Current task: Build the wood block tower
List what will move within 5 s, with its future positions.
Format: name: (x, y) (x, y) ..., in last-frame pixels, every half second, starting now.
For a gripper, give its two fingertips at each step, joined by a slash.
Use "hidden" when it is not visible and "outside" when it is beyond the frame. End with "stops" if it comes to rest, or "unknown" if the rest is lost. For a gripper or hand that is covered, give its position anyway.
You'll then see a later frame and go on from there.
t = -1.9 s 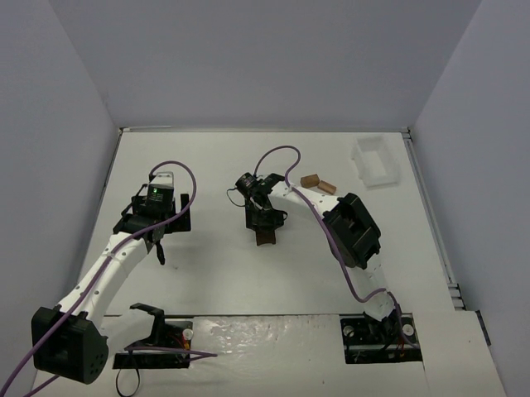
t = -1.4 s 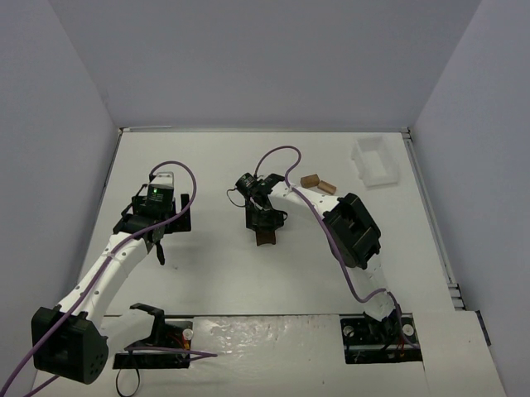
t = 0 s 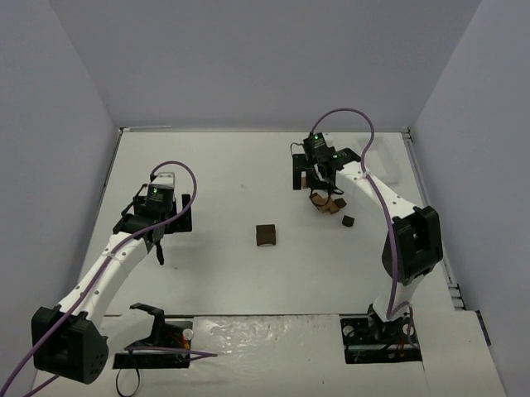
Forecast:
thick light wood block: (310, 181) (310, 181) (310, 181) (310, 182) (310, 182) hidden hidden hidden (250, 237) stops
robot's left gripper: (152, 223)/(184, 222) (151, 223)/(184, 221) (151, 224)/(183, 223) (150, 224)/(182, 223) (150, 224)/(182, 223) (150, 224)/(182, 224) (149, 224)/(181, 223) (135, 224)/(169, 221) stops
robot's right gripper: (301, 187)/(330, 187) (302, 183)/(329, 175) (297, 186)/(321, 175) (301, 181)/(315, 174) (299, 182)/(317, 174) (301, 185)/(316, 178) (278, 191)/(291, 181) (241, 236)/(246, 220) (248, 247)/(249, 230) stops

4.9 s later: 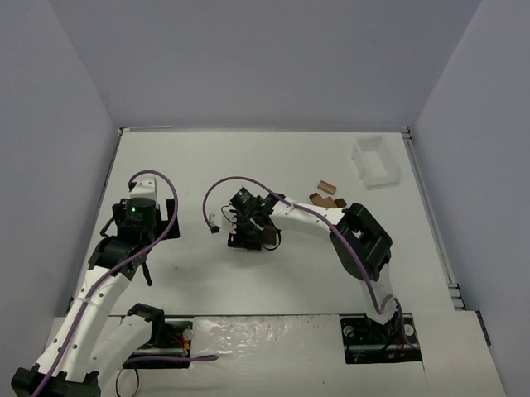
robot's left gripper: (136, 226)/(170, 223) (137, 226)/(171, 223) (146, 227)/(180, 225) (193, 240)/(223, 240) (212, 245)/(241, 245) (217, 238)/(245, 238) (219, 234)/(246, 235) (216, 230)/(244, 230) (212, 252)/(241, 253) (221, 250)/(249, 249) (222, 249)/(250, 248)
robot's right gripper: (249, 247)/(249, 230) (250, 247)/(250, 226) (249, 231)/(254, 206) (294, 190)/(323, 173) (317, 201)/(349, 192) (318, 204)/(350, 195) stops

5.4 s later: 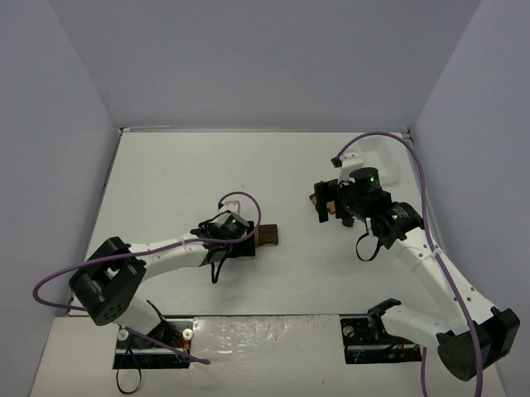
flat light wood block: (320, 203) (320, 203) (320, 203) (320, 203) (320, 203) (320, 203) (320, 203) (317, 207) (297, 233) (292, 237) (292, 237)
robot's left gripper: (222, 248)/(250, 247) (223, 247)/(251, 246) (224, 246)/(252, 245) (220, 245)/(248, 245) (187, 215)/(218, 211) (161, 215)/(193, 213) (158, 221)/(190, 219) stops
robot's right gripper: (317, 206)/(348, 197) (316, 207)/(347, 197) (316, 207)/(347, 197) (316, 207)/(347, 198) (318, 204)/(339, 199) (317, 209)/(333, 205) (317, 206)/(328, 203) (311, 209)/(319, 207) (295, 235)/(302, 234) (286, 236)/(301, 236) (294, 228)/(303, 228)

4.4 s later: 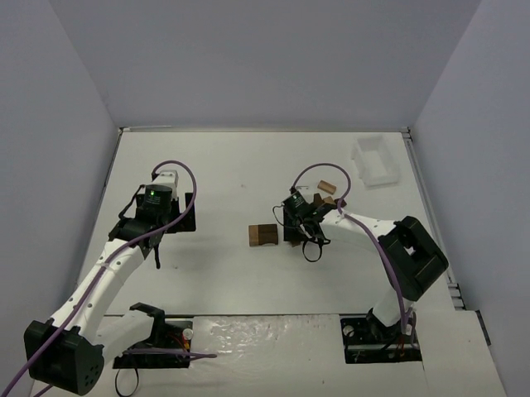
flat light wood block: (292, 237) (292, 237) (292, 237) (292, 237) (291, 237) (285, 237) stops
robot's right gripper: (288, 237)/(300, 237) (291, 229)/(303, 229) (293, 231)/(301, 230) (295, 238)/(302, 237) (292, 237)/(296, 237) (288, 238)/(291, 238) (286, 239)/(289, 239) (285, 237)/(288, 237) (285, 236)/(288, 236) (285, 236)/(287, 236) (291, 228)/(300, 228)

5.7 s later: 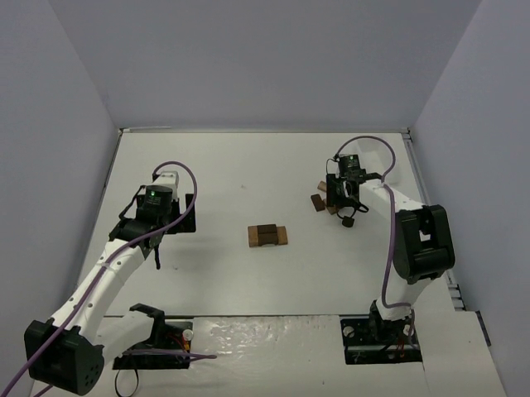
flat light wood block: (330, 205) (330, 205) (330, 205) (330, 205) (330, 205) (330, 205) (330, 205) (309, 205) (293, 220) (285, 228) (284, 231)
robot's right gripper: (330, 204)/(342, 204) (328, 209)/(339, 208) (328, 210)/(339, 209) (328, 206)/(338, 204) (328, 205)/(337, 204) (327, 207)/(336, 205) (328, 207)/(335, 206) (303, 207)/(312, 206) (287, 222)/(295, 222) (280, 228)/(289, 228) (281, 230)/(289, 230)

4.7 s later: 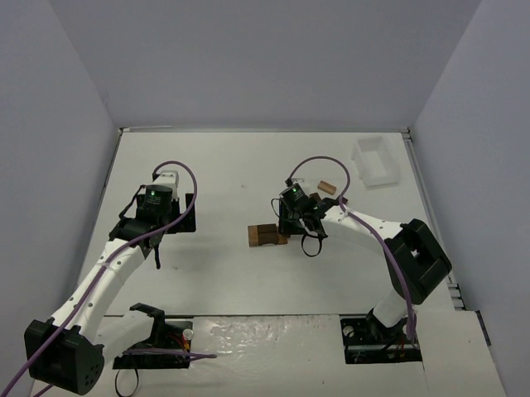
robot's right gripper: (281, 230)/(289, 230) (280, 232)/(288, 232) (279, 232)/(287, 232) (278, 232)/(288, 232) (278, 233)/(288, 233) (286, 219)/(297, 220) (293, 230)/(308, 230) (290, 229)/(306, 229) (288, 227)/(303, 227) (292, 232)/(307, 232) (291, 237)/(307, 237)

